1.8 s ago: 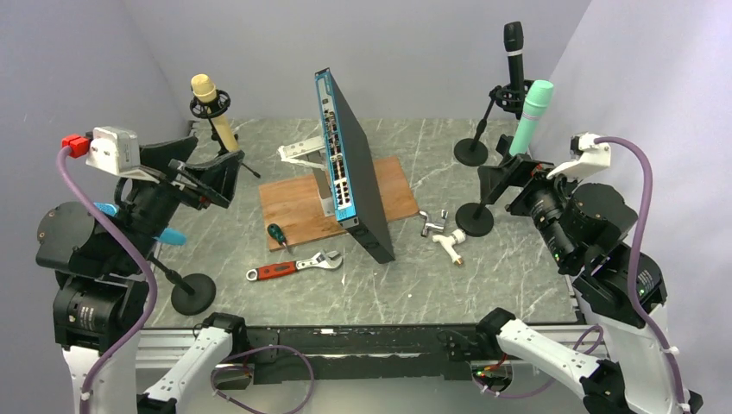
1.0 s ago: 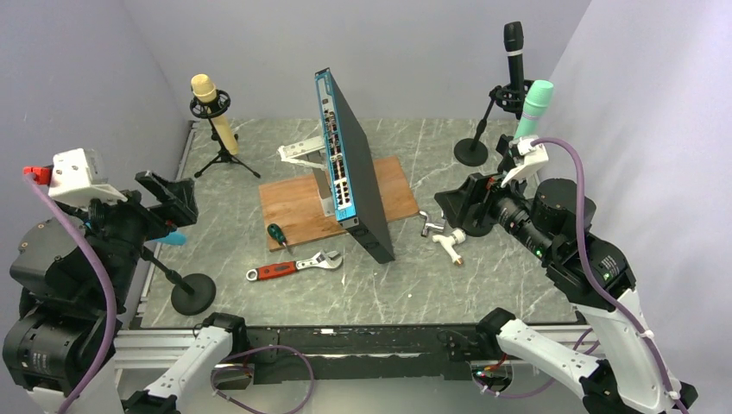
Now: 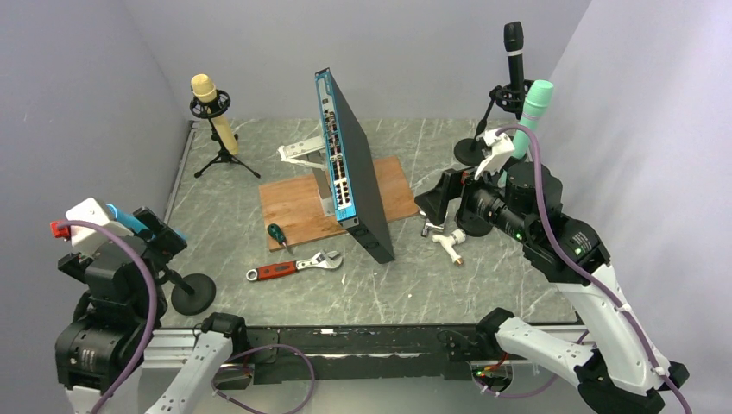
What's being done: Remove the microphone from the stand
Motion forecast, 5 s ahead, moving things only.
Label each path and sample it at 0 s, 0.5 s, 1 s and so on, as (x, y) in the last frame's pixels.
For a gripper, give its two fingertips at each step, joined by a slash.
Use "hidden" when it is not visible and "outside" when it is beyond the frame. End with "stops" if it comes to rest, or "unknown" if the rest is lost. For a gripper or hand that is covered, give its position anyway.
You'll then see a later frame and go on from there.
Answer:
blue microphone: (137, 224) (136, 223) (136, 227) (130, 228) (155, 197) (228, 199) (278, 216) (310, 228) (329, 215) (321, 207) (312, 212)
black round-base stand with spring clip: (174, 276) (174, 276) (174, 276) (169, 276) (188, 250) (253, 252) (294, 269) (314, 282) (321, 266) (318, 248) (318, 268)
robot's left gripper: (115, 254)/(160, 224) (93, 251)/(129, 212) (104, 237)/(120, 215) (105, 231)/(119, 215) (115, 191)/(133, 180) (235, 179)/(250, 180) (273, 202)/(283, 207) (310, 212)/(319, 218) (330, 202)/(343, 210) (316, 193)/(330, 200) (305, 200)/(319, 205)
robot's right gripper: (417, 197)/(450, 187) (415, 198)/(447, 189) (414, 198)/(447, 190) (407, 198)/(439, 190) (403, 196)/(435, 188) (401, 196)/(432, 188) (394, 196)/(423, 189) (378, 201)/(408, 193) stops

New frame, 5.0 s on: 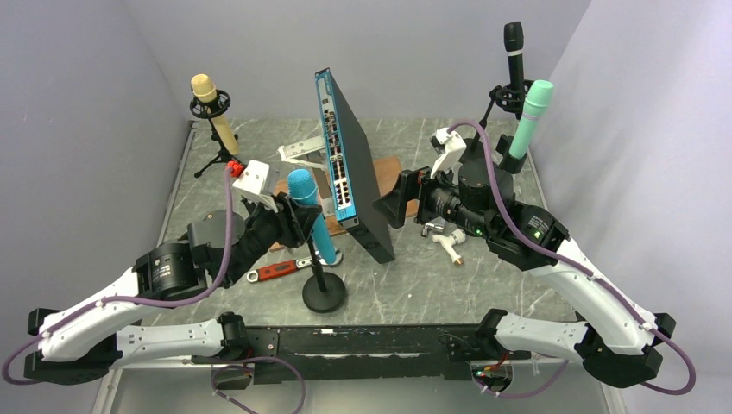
blue microphone: (311, 213) (314, 222) (317, 231) (320, 234) (324, 236) (327, 238) (329, 238) (331, 231) (342, 211) (433, 198) (433, 208)
black round-base stand with spring clip: (318, 270) (318, 271) (319, 272) (320, 274) (320, 278) (321, 282) (321, 283) (321, 282) (321, 281) (276, 245) (204, 226)
robot's left gripper: (305, 200)/(319, 205) (311, 202)/(325, 206) (279, 204)/(311, 222) (221, 214)/(252, 230) (268, 231)/(298, 255) (296, 234)/(319, 269) (306, 231)/(324, 262) (316, 243)/(324, 258) (315, 243)/(321, 254) (268, 212)/(281, 220) (189, 176)/(206, 172)
robot's right gripper: (374, 202)/(406, 190) (372, 205)/(403, 192) (337, 231)/(368, 206) (293, 229)/(329, 206) (304, 228)/(321, 213) (312, 242)/(320, 221) (311, 245)/(318, 224) (312, 244)/(319, 223) (323, 212)/(335, 192) (420, 187)/(437, 174) (416, 196)/(433, 185)

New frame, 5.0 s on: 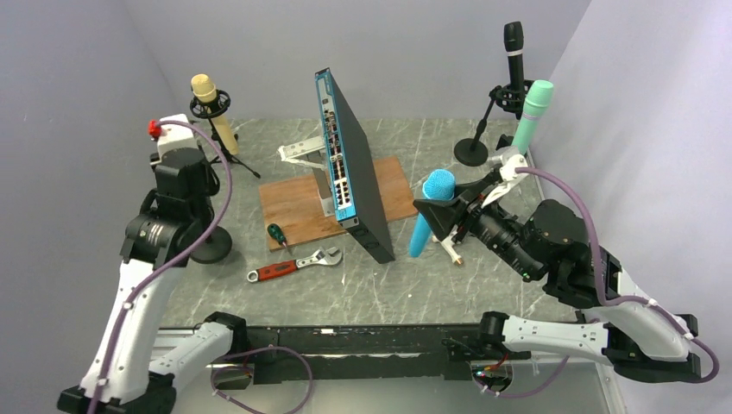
blue microphone: (432, 209) (428, 216) (418, 220) (413, 222) (412, 223) (408, 226) (406, 230) (429, 253) (418, 266) (412, 268) (410, 269)
black round-base stand with spring clip: (197, 224) (190, 231) (189, 236) stops
robot's left gripper: (180, 175)/(196, 170) (152, 197)/(165, 187) (132, 207)/(163, 176) (117, 188)/(152, 157) (141, 199)/(158, 185) (160, 212)/(163, 209) (157, 219)/(188, 193) (195, 156)/(229, 142) (219, 145)/(253, 145) (222, 156)/(257, 157) (224, 157)/(259, 159)
robot's right gripper: (414, 199)/(431, 187) (410, 207)/(426, 196) (400, 210)/(417, 199) (398, 211)/(414, 200) (396, 213)/(412, 201) (385, 216)/(400, 203) (392, 216)/(409, 206) (419, 227)/(436, 226) (405, 241)/(421, 241) (398, 245)/(413, 245) (397, 249)/(414, 250)

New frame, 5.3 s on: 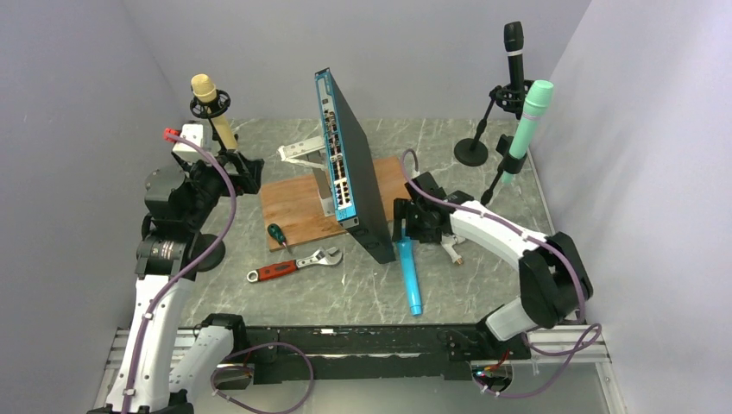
mint green microphone: (527, 126) (527, 126) (527, 126) (527, 126) (523, 124) (512, 119) (499, 110) (487, 117) (482, 126) stops
black round-base stand with cradle holder: (488, 193) (488, 193) (488, 193) (488, 193) (488, 193) (486, 190) (481, 183) (477, 182) stops
robot's left gripper: (226, 158)/(261, 160) (228, 159)/(262, 161) (230, 159)/(264, 162) (234, 159)/(268, 163) (243, 158)/(276, 165) (288, 141)/(314, 161) (406, 131)/(421, 158) (455, 127)/(467, 159) (466, 137)/(473, 170) (479, 134)/(485, 167) (475, 140)/(479, 165)
robot's right gripper: (394, 238)/(420, 240) (408, 178)/(439, 179) (483, 140)/(528, 152) (520, 134)/(559, 147) (518, 128)/(538, 133) (501, 120)/(517, 120) (486, 113)/(499, 108) (474, 123)/(486, 115) (470, 133)/(481, 123) stops

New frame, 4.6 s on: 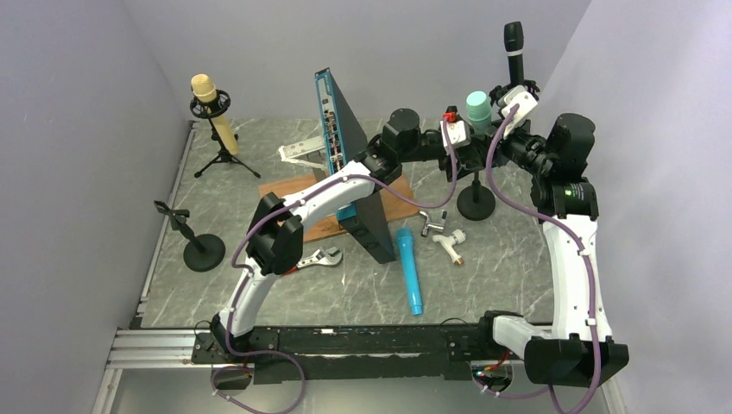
robot's left gripper: (479, 134)/(484, 168) (475, 142)/(478, 163) (475, 143)/(479, 164) (474, 140)/(479, 171) (474, 147)/(477, 165) (474, 142)/(478, 160) (469, 141)/(476, 173) (469, 145)/(473, 168) stops

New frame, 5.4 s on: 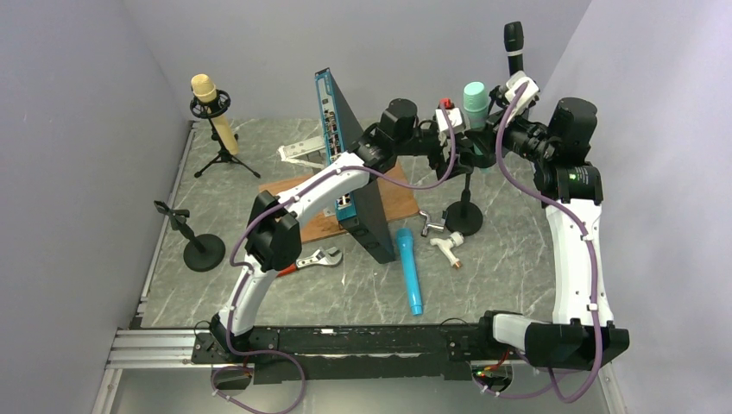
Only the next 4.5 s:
mint green microphone: (478, 122) (497, 98) (477, 123) (446, 165) (397, 193) (344, 199) (337, 202) (337, 202) (339, 201) (394, 169)
black round-base stand with cradle holder: (465, 192) (478, 174) (454, 208) (419, 259) (382, 289) (354, 282) (352, 274) stops
robot's left gripper: (464, 138)/(472, 169) (451, 98)/(464, 136) (390, 136)/(405, 173) (342, 187)/(355, 225) (305, 194)/(330, 220) (282, 220)/(309, 245) (320, 222)/(338, 254) (335, 226)/(348, 252) (339, 234)/(345, 247) (340, 231)/(348, 249)
robot's right gripper: (465, 131)/(476, 122) (484, 103)/(497, 94) (478, 144)/(491, 135) (445, 195)/(448, 183) (361, 220)/(361, 206) (329, 210)/(331, 196) (328, 218)/(328, 203) (328, 219)/(328, 203) (328, 217)/(329, 202) (373, 166)/(381, 149)

